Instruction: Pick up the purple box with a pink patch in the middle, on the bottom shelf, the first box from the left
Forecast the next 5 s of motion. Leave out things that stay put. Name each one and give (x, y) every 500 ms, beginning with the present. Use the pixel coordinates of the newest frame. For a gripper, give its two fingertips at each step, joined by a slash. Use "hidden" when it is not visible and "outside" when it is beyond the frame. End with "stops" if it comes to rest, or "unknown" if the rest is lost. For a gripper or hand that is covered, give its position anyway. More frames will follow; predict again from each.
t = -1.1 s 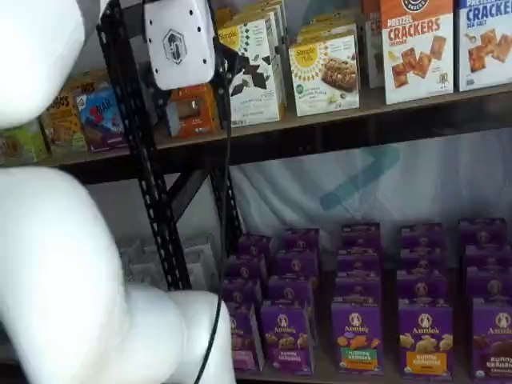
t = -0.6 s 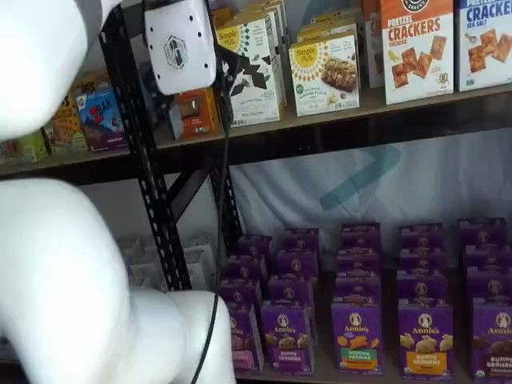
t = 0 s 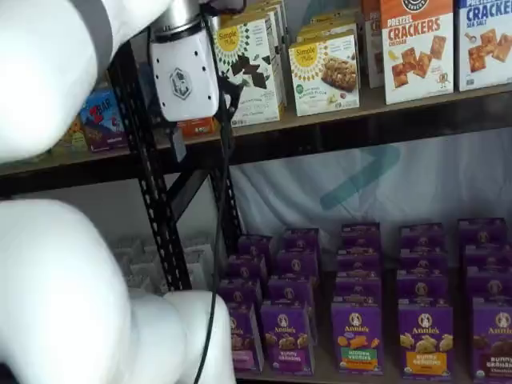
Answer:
gripper: (182, 154)/(226, 150) (188, 185)/(230, 184) (195, 221)/(234, 220) (199, 251)/(236, 252) (207, 276)/(242, 277) (216, 297)/(250, 297) (220, 311)/(252, 312) (219, 319)/(249, 321) (215, 322)/(244, 324) (214, 321)/(242, 321) (219, 316)/(246, 316)

